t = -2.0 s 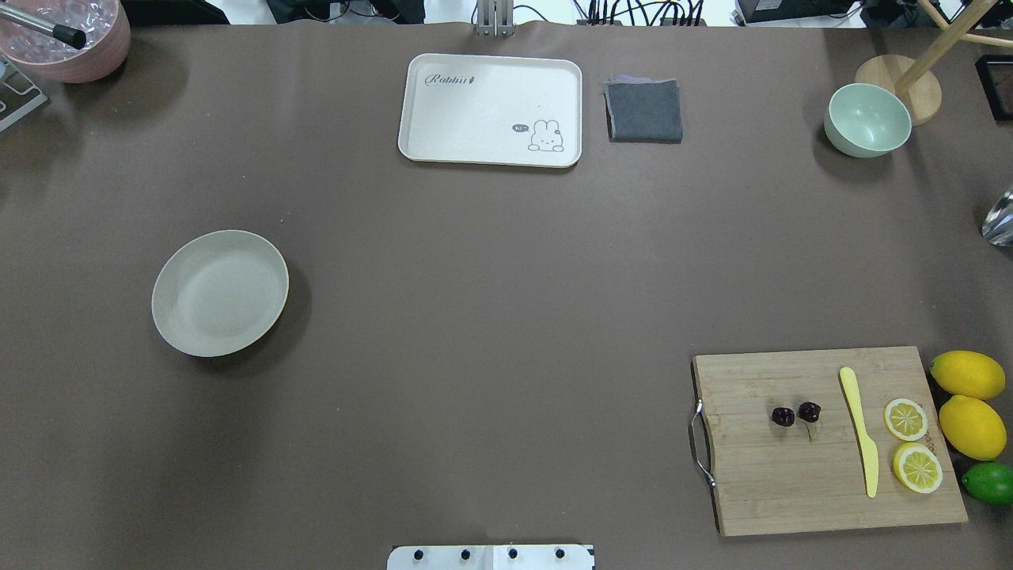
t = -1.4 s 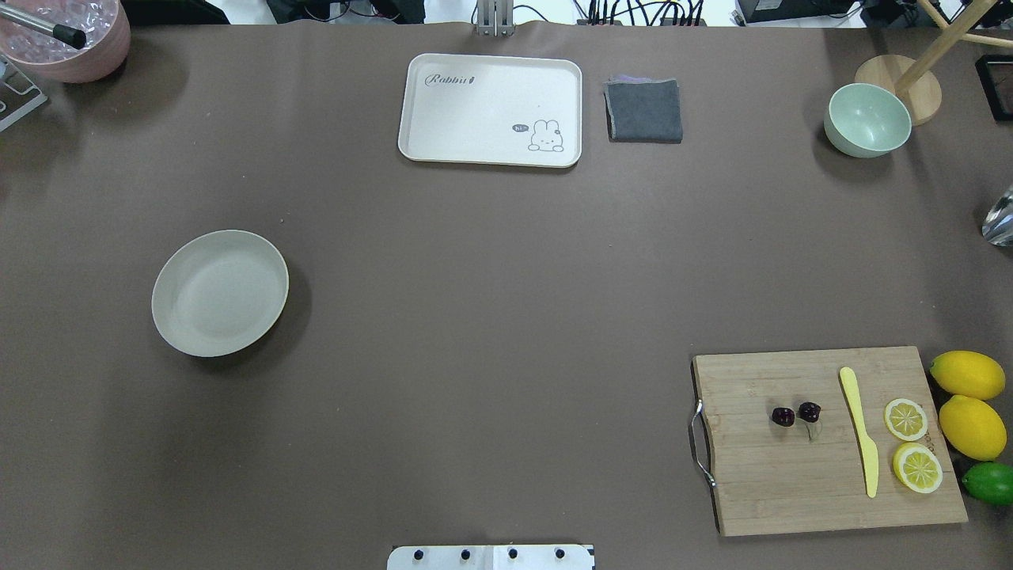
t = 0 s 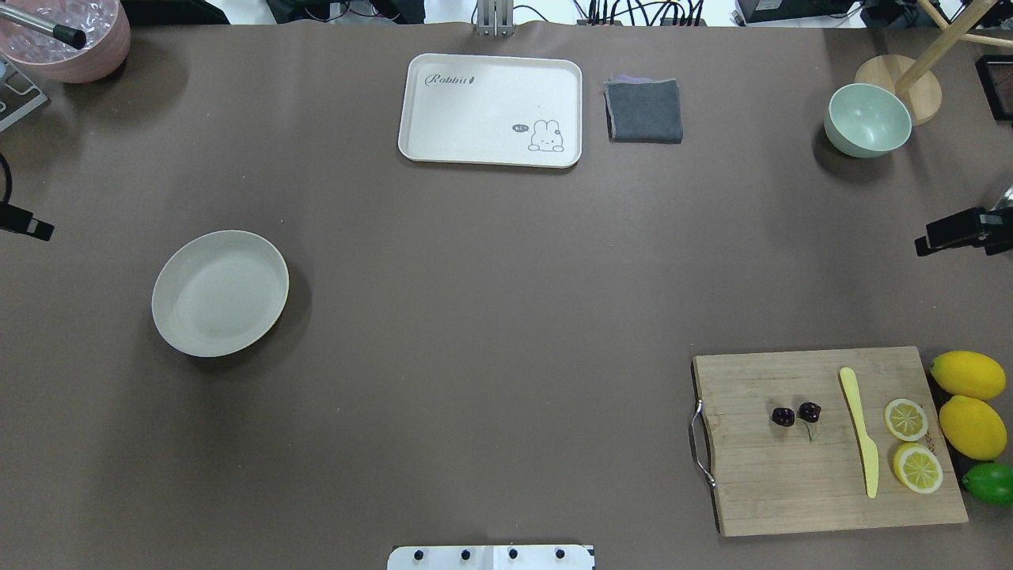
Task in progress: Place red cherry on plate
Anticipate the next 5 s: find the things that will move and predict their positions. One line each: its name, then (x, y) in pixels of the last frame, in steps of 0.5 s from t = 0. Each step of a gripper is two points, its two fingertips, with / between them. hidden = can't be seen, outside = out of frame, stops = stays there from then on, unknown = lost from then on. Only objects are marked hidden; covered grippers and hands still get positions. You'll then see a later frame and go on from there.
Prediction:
round cream plate: (220, 293) (220, 293) (222, 293) (251, 285) (310, 267) (436, 289) (480, 314) (487, 320) stops
robot's left gripper: (0, 222)/(49, 234) (110, 271)/(152, 276) (148, 283)/(167, 286) (167, 285)/(168, 285) (231, 263)/(233, 263) (367, 286)/(369, 286) (416, 315)/(418, 315) (406, 312)/(431, 312) (322, 269)/(384, 276) (114, 180)/(174, 204) outside/(52, 194)
robot's right gripper: (923, 248)/(988, 246) (902, 253)/(965, 252) (902, 253)/(965, 252) (903, 254)/(966, 253) (903, 254)/(966, 253) (906, 256)/(969, 256) (906, 257)/(969, 256) (891, 262)/(954, 264) (837, 300)/(901, 306) (783, 356)/(847, 351) (772, 382)/(831, 369)

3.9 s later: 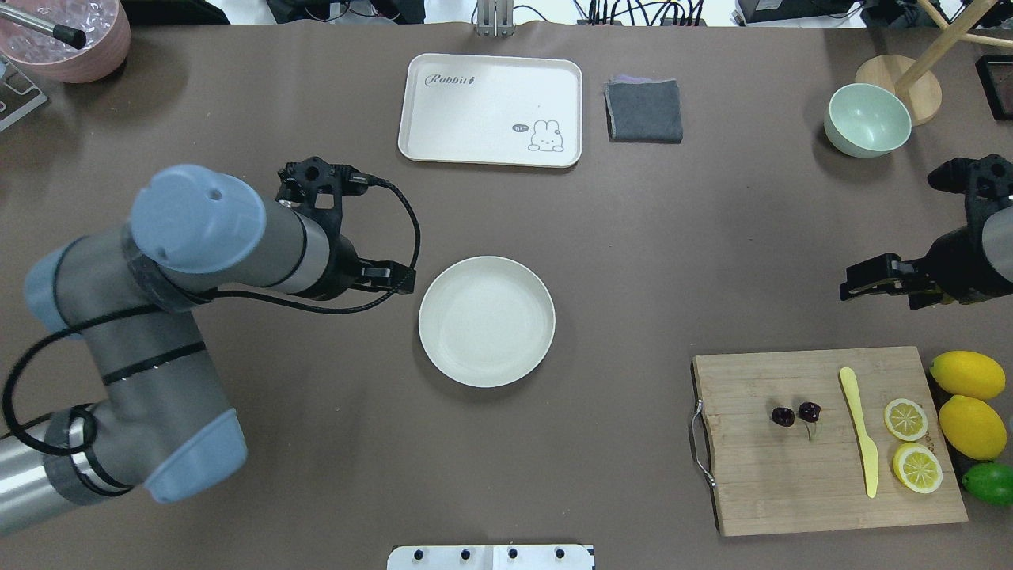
robot's left gripper: (339, 277)/(398, 284) (142, 187)/(203, 208) (1, 160)/(58, 193) outside/(46, 196) outside/(46, 195) outside/(47, 194) outside/(46, 194) stops
robot's right gripper: (845, 293)/(909, 300) (787, 350)/(851, 346) (772, 381)/(832, 368) (767, 396)/(822, 381) (767, 415)/(823, 403) (772, 421)/(824, 410) (771, 424)/(822, 413) (778, 423)/(808, 416) (767, 415)/(795, 409) (699, 394)/(729, 390) (574, 361)/(604, 364)

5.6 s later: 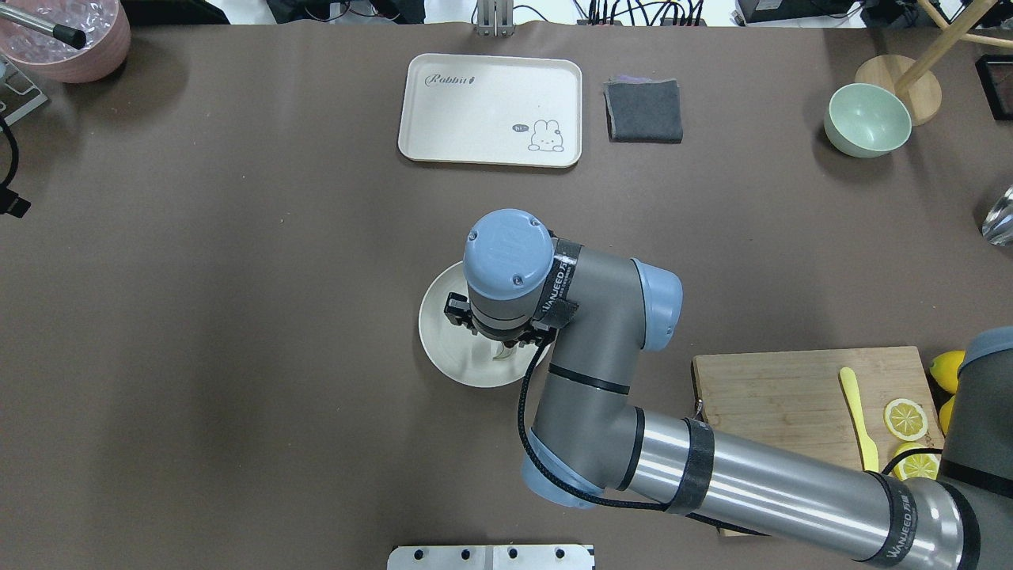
robot's left gripper: outside/(19, 211) outside outside outside stops
robot's right gripper: (482, 329)/(522, 339) (496, 303)/(556, 319) (606, 246)/(668, 257) (852, 183)/(918, 175) outside outside outside outside outside stops

